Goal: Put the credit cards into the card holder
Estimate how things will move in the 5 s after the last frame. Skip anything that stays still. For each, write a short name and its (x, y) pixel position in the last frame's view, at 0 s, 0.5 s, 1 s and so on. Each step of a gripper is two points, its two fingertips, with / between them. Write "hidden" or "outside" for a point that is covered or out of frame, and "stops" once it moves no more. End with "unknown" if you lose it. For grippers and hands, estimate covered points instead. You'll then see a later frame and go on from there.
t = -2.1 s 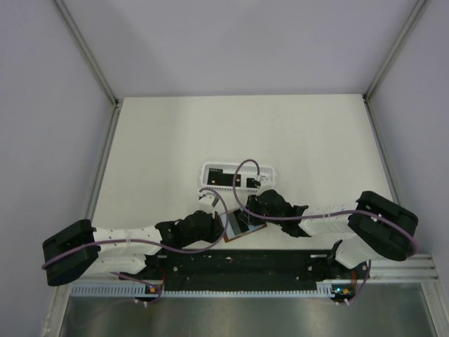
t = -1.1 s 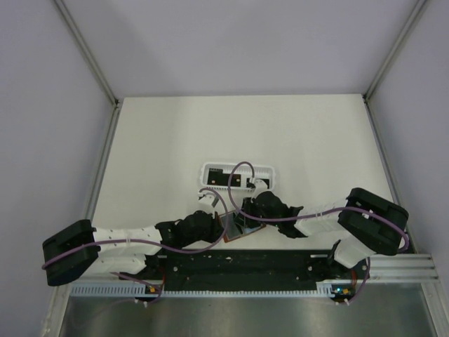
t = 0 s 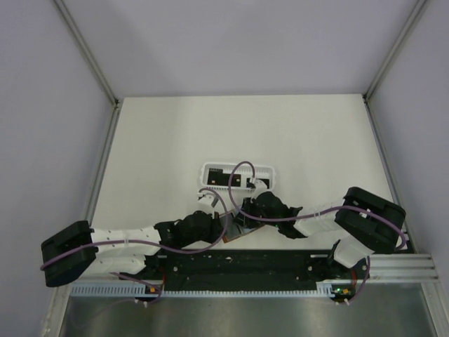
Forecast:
robot's left gripper: (222, 230)/(225, 231) (221, 229)/(226, 231) (221, 229)/(226, 231) (214, 225)/(220, 227) (210, 209)/(219, 210) (191, 167)/(204, 165) (196, 171)/(206, 170) (204, 171)/(210, 171) (207, 169)/(210, 169) (202, 172)/(211, 171) (208, 172)/(212, 171)
robot's right gripper: (233, 220)/(234, 220) (233, 221)/(234, 221) (231, 223)/(236, 222) (235, 209)/(243, 207) (244, 180)/(253, 178) (240, 178)/(250, 176) (242, 177)/(252, 175) (245, 181)/(254, 179) stops

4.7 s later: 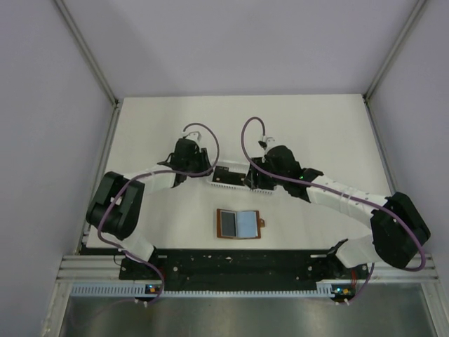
white plastic basket: (242, 177) (241, 179) (243, 186) (244, 189) stops
black credit card: (234, 178) (233, 180) (233, 188) (234, 192) (234, 192) (234, 192) (231, 193) (228, 193) stops
black credit card: (220, 174) (219, 177) (219, 183) (220, 188) stops
black credit card: (262, 185) (261, 186) (262, 194) (264, 197) stops
robot's left gripper: (204, 170)/(212, 169) (209, 172)/(211, 172) (208, 182)/(210, 182) (212, 188)/(214, 188) stops
robot's right gripper: (245, 181)/(255, 180) (246, 182)/(255, 180) (246, 184)/(256, 183) (242, 189)/(250, 187) (244, 191)/(253, 189) (243, 192)/(251, 190) (237, 194)/(245, 193) (230, 195)/(237, 194) (230, 194)/(235, 193) (236, 190)/(243, 189) (232, 192)/(239, 191)

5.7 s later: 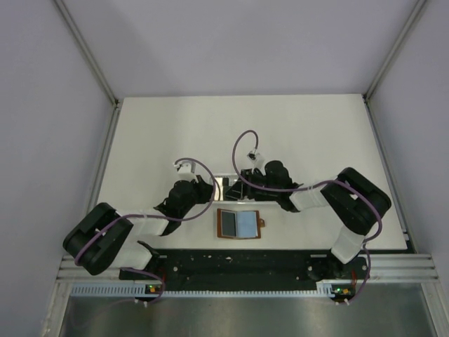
robot's right gripper: (226, 193)/(232, 191) (230, 190)/(236, 187) (231, 190)/(238, 186) (227, 192)/(233, 188) (226, 198)/(229, 195) (229, 194)/(235, 189) (229, 193)/(237, 188) (228, 197)/(234, 193) (225, 203)/(230, 199) stops

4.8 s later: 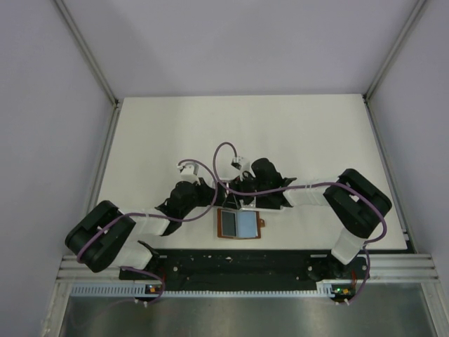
black credit card: (229, 197) (229, 198) (229, 197) (229, 197) (229, 197) (229, 197) (227, 196) (226, 195) (225, 193) (227, 190) (233, 188)
robot's left gripper: (213, 190)/(215, 190) (213, 190)/(215, 190) (213, 190)/(216, 190) (213, 190)/(215, 190) (213, 190)/(216, 190) (215, 190)/(217, 190) (216, 190)/(218, 190) (215, 190)/(218, 190) (214, 190)/(217, 190) (209, 189)/(211, 189) (205, 184)/(214, 183)
robot's right gripper: (224, 206)/(232, 199) (222, 208)/(229, 200) (223, 206)/(226, 202) (225, 201)/(225, 201) (223, 203)/(230, 196) (224, 210)/(229, 200) (224, 212)/(228, 202) (226, 207)/(228, 203) (224, 204)/(225, 201) (230, 191)/(230, 191) (237, 188)/(237, 188)

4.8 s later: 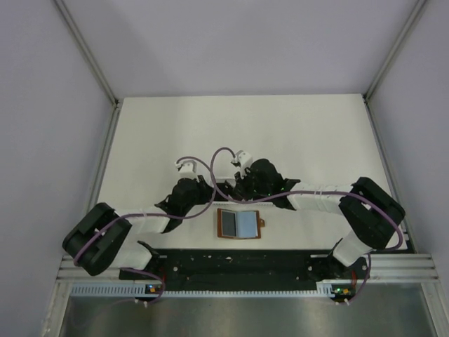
black credit card: (230, 190) (237, 186) (239, 181) (237, 173) stops
black credit card with chip: hidden hidden (239, 181) (235, 173) stops
robot's left gripper: (207, 188)/(212, 188) (205, 179)/(216, 178) (208, 176)/(220, 176) (217, 174)/(230, 175) (224, 174)/(236, 176) (228, 173)/(235, 174) (231, 171)/(232, 171) stops
robot's right gripper: (235, 189)/(235, 189) (239, 186)/(239, 186) (247, 179)/(247, 179) (242, 169)/(242, 169) (240, 172)/(240, 172) (240, 173)/(240, 173) (241, 172)/(241, 172) stops

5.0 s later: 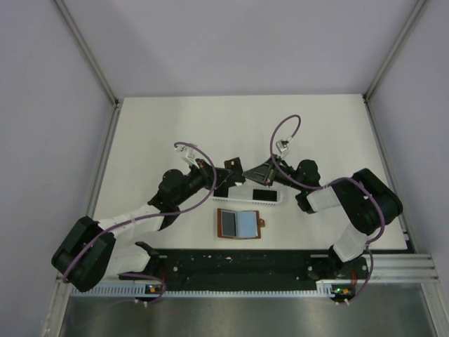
black credit card: (235, 171) (235, 172) (238, 173) (241, 172) (247, 175) (247, 172) (247, 169) (245, 170) (246, 172) (249, 172) (252, 172)
black credit card with chip: (234, 172) (234, 173) (235, 174) (234, 175) (231, 177) (235, 183) (239, 190) stops
robot's left gripper: (229, 170)/(230, 170) (225, 169)/(229, 169) (227, 170)/(228, 170) (227, 170)/(229, 170) (226, 171)/(227, 171) (224, 174)/(230, 174) (226, 167)/(234, 168) (237, 169)/(240, 169) (240, 171)/(240, 171) (243, 174)/(243, 174) (246, 175)/(246, 175)
robot's right gripper: (244, 173)/(244, 173) (244, 174)/(244, 174) (247, 174)/(247, 174) (250, 172)/(250, 172) (254, 176)/(254, 176) (262, 169)/(262, 169) (258, 170)/(258, 170) (254, 172)/(254, 172) (253, 174)/(253, 175) (252, 177)/(252, 177) (253, 178)/(253, 178)

